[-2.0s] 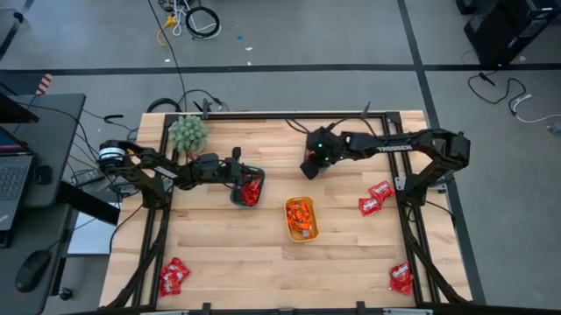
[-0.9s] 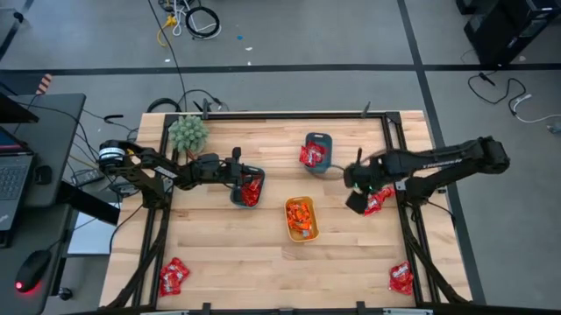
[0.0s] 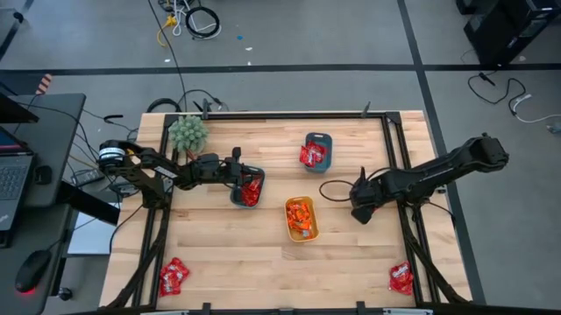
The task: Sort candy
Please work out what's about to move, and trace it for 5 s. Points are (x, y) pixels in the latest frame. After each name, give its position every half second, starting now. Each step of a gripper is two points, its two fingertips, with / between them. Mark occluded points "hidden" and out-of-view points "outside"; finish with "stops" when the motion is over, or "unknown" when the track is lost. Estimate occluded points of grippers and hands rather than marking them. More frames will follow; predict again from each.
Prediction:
red candy packet: (369, 205) (323, 173) (310, 155) (314, 157) stops
red candy packet: hidden (381, 192) (381, 192) (381, 192) (381, 192) (381, 192) (381, 192) (381, 192) (364, 187) hidden hidden
robot's right gripper: (364, 208)/(369, 202) (323, 176)/(324, 174) (307, 155)/(308, 154) (312, 158)/(313, 157) (314, 159)/(319, 153) (349, 181)/(357, 171) (372, 193)/(381, 182) (374, 197)/(381, 190) (362, 195)/(363, 193) (317, 165)/(317, 164) (310, 150)/(310, 149)

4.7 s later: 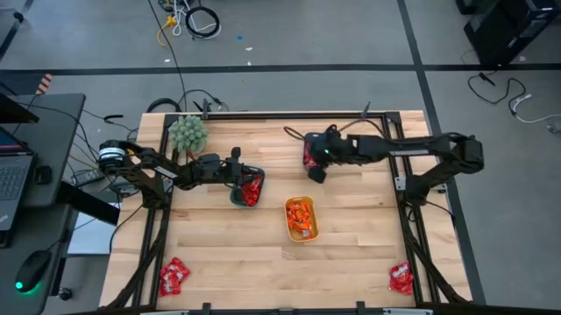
red candy packet: (177, 270) (177, 270) (177, 270) (177, 270) (177, 270) hidden hidden (174, 269) (174, 269) (190, 254) (230, 223)
robot's left gripper: (262, 173)/(262, 175) (262, 170)/(262, 172) (260, 176)/(260, 176) (249, 202)/(249, 202) (216, 240)/(216, 241) (195, 262)/(195, 270) (184, 268)/(182, 277) (187, 259)/(184, 268) (187, 266)/(184, 275) (187, 266)/(187, 266) (236, 221)/(236, 221)
robot's right gripper: (310, 156)/(310, 155) (311, 150)/(312, 148) (306, 155)/(312, 146) (301, 174)/(301, 174) (297, 183)/(298, 183) (297, 184)/(297, 184) (297, 184)/(297, 184) (297, 184)/(297, 184) (298, 185)/(298, 185) (298, 185)/(298, 185) (305, 179)/(305, 179)

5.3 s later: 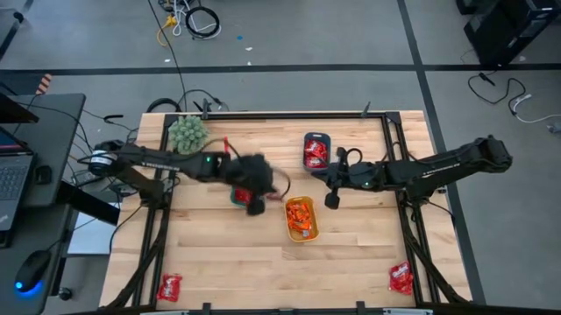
red candy packet: (272, 192) (309, 152) (314, 153) stops
robot's left gripper: (275, 190)/(275, 190) (306, 153)/(306, 153) (318, 153)/(318, 153) (313, 155)/(315, 161) (312, 149)/(313, 156) (283, 166)/(283, 167) (248, 198)/(248, 199) (214, 241)/(214, 241) (189, 275)/(190, 278) (175, 280)/(180, 288) (176, 280)/(181, 288)
robot's right gripper: (311, 175)/(311, 175) (321, 161)/(321, 161) (323, 160)/(323, 160) (323, 161)/(323, 161) (323, 163)/(323, 163) (317, 155)/(317, 155) (316, 151)/(316, 151) (313, 146)/(313, 146) (307, 161)/(308, 158) (305, 170)/(306, 167) (305, 172)/(306, 168)

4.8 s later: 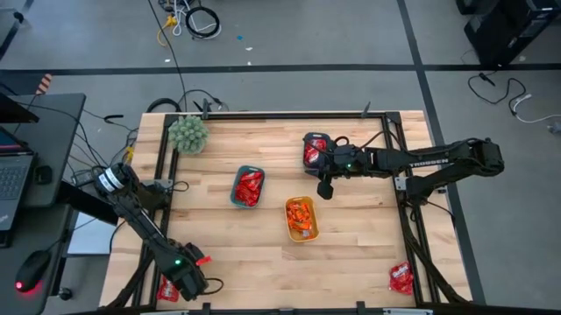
red candy packet: (170, 287) (171, 290) hidden hidden (313, 147) (315, 149) stops
robot's left gripper: (172, 275)/(178, 282) (176, 282)/(179, 286) (202, 264)/(202, 264) (257, 219)/(257, 219) (301, 158)/(301, 158) (314, 145)/(314, 145) (313, 148)/(313, 149) (317, 149)/(318, 156) (308, 145)/(308, 145) (281, 154)/(281, 154) (260, 155)/(260, 155)
robot's right gripper: (305, 172)/(306, 168) (306, 172)/(307, 169) (307, 171)/(308, 170) (322, 166)/(322, 166) (330, 161)/(330, 160) (330, 158)/(330, 158) (329, 157)/(329, 157) (328, 155)/(333, 149) (322, 160)/(322, 159) (313, 155)/(313, 155) (313, 145)/(314, 145)

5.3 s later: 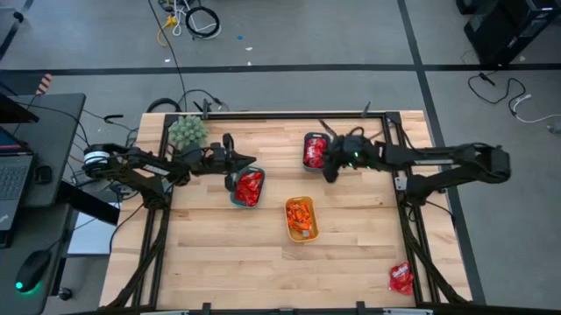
red candy packet: (401, 275) (401, 275) (401, 275) (401, 275) (401, 275) (396, 273) (388, 272) (388, 272) (388, 272) hidden hidden
robot's right gripper: (317, 155)/(319, 153) (336, 209)/(336, 208) (373, 250)/(375, 246) (393, 274)/(396, 260) (402, 281)/(401, 265) (382, 267)/(383, 266) (360, 247)/(360, 246) (378, 270)/(379, 256) (395, 279)/(393, 263) (377, 262)/(377, 261) (334, 193)/(334, 193)

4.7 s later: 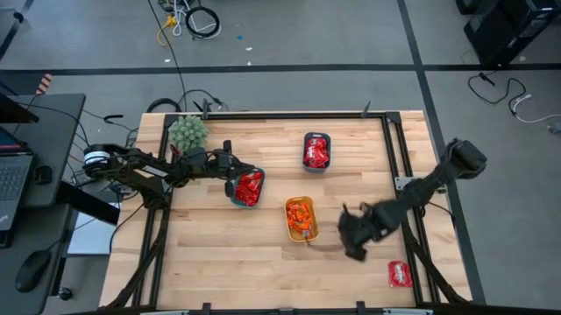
red candy packet: (400, 274) (400, 274) (400, 274) (400, 274) (400, 274) (400, 274) (400, 274) (401, 275) (401, 276) hidden (324, 179)
robot's right gripper: (356, 239)/(356, 239) (324, 174)/(324, 174) (319, 164)/(319, 164) (315, 163)/(324, 156) (339, 194)/(341, 190) (369, 251)/(370, 250) (387, 266)/(393, 256) (393, 273)/(398, 263) (387, 267)/(387, 267) (344, 221)/(344, 221) (318, 155)/(318, 155)

